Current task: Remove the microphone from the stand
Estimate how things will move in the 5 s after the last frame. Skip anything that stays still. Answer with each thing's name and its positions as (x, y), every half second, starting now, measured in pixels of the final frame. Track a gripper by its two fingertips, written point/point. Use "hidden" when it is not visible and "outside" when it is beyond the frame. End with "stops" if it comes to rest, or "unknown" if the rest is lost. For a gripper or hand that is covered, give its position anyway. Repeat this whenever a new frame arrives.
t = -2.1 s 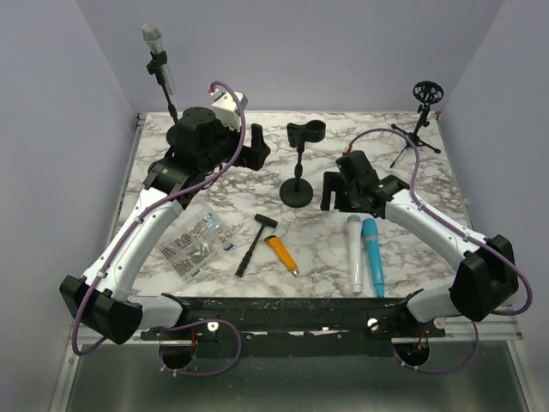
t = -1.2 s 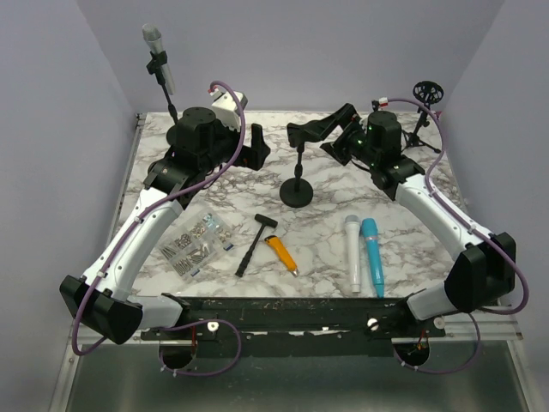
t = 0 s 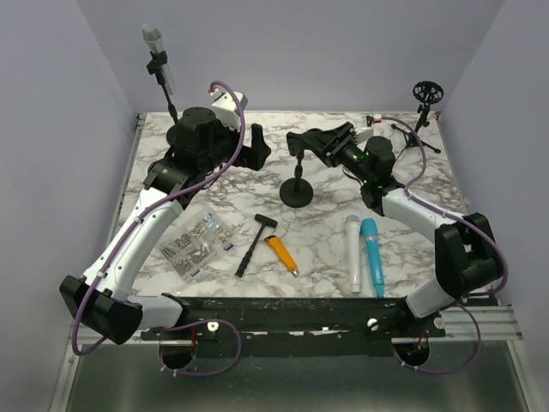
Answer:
black stand with wide cradle holder: (298, 169) (316, 156) (335, 141) (352, 129) (365, 125) (370, 124) stops
robot's left gripper: (241, 139)/(271, 150) (241, 140)/(271, 150) (242, 140)/(271, 150) (243, 141)/(272, 151) (247, 143)/(275, 153) (250, 145)/(278, 155) (252, 146)/(279, 156) (253, 146)/(280, 155) (204, 133)/(230, 129) (139, 96)/(162, 82) (132, 72)/(154, 61)
robot's right gripper: (304, 138)/(308, 146) (302, 146)/(306, 154) (335, 117)/(337, 127) (362, 99)/(363, 109) (381, 94)/(382, 107) (381, 101)/(389, 122) (377, 115)/(388, 135) (330, 171)/(347, 179) (330, 192)/(343, 194) (327, 188)/(339, 192) (327, 180)/(341, 187)

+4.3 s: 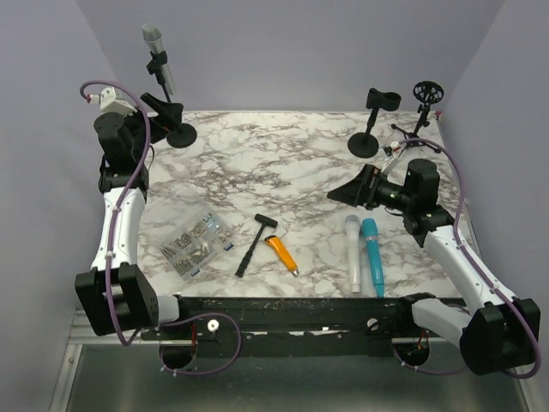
black stand with narrow clip: (171, 104) (171, 104) (171, 104) (171, 104) (172, 106) (230, 118) (259, 134) (272, 143) (269, 150) (267, 154) (267, 154)
silver microphone: (160, 58) (160, 58) (160, 58) (160, 58) (160, 61) (231, 72) (264, 88) (279, 99) (268, 105) (259, 108) (259, 108)
robot's left gripper: (158, 116)/(181, 104) (130, 74)/(153, 62) (140, 69)/(161, 60) (148, 61)/(162, 55) (153, 63)/(164, 59) (213, 71)/(223, 68) (272, 94)/(282, 94) (270, 106)/(293, 104) (259, 118)/(284, 118) (231, 127)/(258, 126) (200, 138)/(232, 139)
robot's right gripper: (329, 193)/(341, 195) (327, 183)/(339, 189) (326, 180)/(342, 187) (327, 182)/(343, 190) (328, 181)/(345, 188) (329, 187)/(346, 193) (330, 191)/(346, 198) (331, 187)/(348, 191) (333, 169)/(351, 173) (311, 149)/(332, 153) (266, 114)/(294, 115)

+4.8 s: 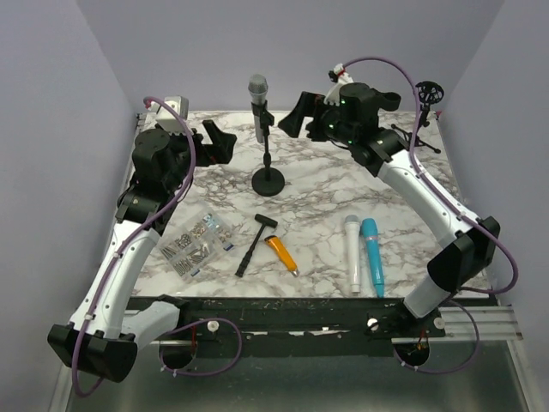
black stand with narrow clip: (267, 154) (267, 154) (267, 154) (267, 154) (269, 154) (274, 155) (276, 155) stops
silver microphone: (259, 108) (259, 108) (259, 108) (259, 108) (265, 108) (273, 107) hidden (279, 94) (313, 61) (345, 162) (335, 231)
robot's left gripper: (204, 135)/(235, 135) (194, 137)/(224, 135) (206, 138)/(231, 135) (210, 139)/(233, 136) (239, 147)/(263, 151) (257, 133)/(283, 137) (267, 119)/(289, 121) (275, 119)/(283, 119) (277, 121)/(286, 122) (264, 123)/(293, 125) (236, 133)/(267, 141)
robot's right gripper: (279, 124)/(305, 126) (251, 94)/(279, 94) (247, 90)/(275, 86) (246, 91)/(263, 86) (254, 92)/(271, 90) (267, 91)/(286, 92) (268, 91)/(286, 92) (272, 78)/(290, 80) (307, 28)/(328, 33) (340, 138)/(359, 138) (322, 206)/(338, 206)

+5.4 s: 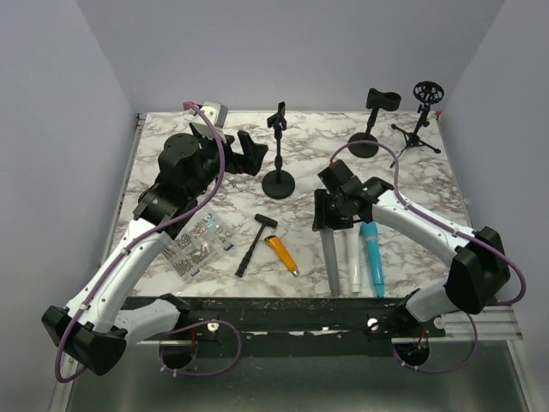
robot's right gripper: (316, 228)/(332, 227) (315, 229)/(330, 230) (316, 221)/(331, 223) (317, 224)/(332, 226) (315, 224)/(333, 226) (310, 215)/(333, 217) (301, 193)/(328, 197) (291, 150)/(313, 160) (279, 118)/(294, 131) (274, 119)/(282, 128) (277, 123)/(281, 127)

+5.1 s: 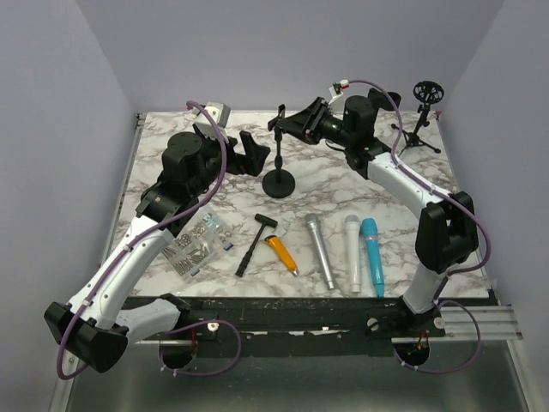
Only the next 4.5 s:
black stand with narrow clip: (279, 155) (279, 160) (279, 165) (293, 153) (315, 134) (328, 126) stops
robot's left gripper: (238, 140)/(269, 148) (238, 140)/(269, 148) (238, 140)/(269, 148) (238, 140)/(268, 147) (236, 139)/(266, 146) (236, 140)/(266, 146) (237, 141)/(267, 147) (235, 140)/(265, 146) (224, 142)/(253, 149) (179, 184)/(208, 200)
robot's right gripper: (278, 127)/(282, 131) (279, 141)/(282, 145) (280, 149)/(283, 153) (300, 128)/(303, 133) (323, 104)/(326, 110) (330, 101)/(334, 106) (330, 110)/(344, 125) (345, 146)/(364, 158) (376, 183)/(398, 191) (397, 202)/(421, 210)

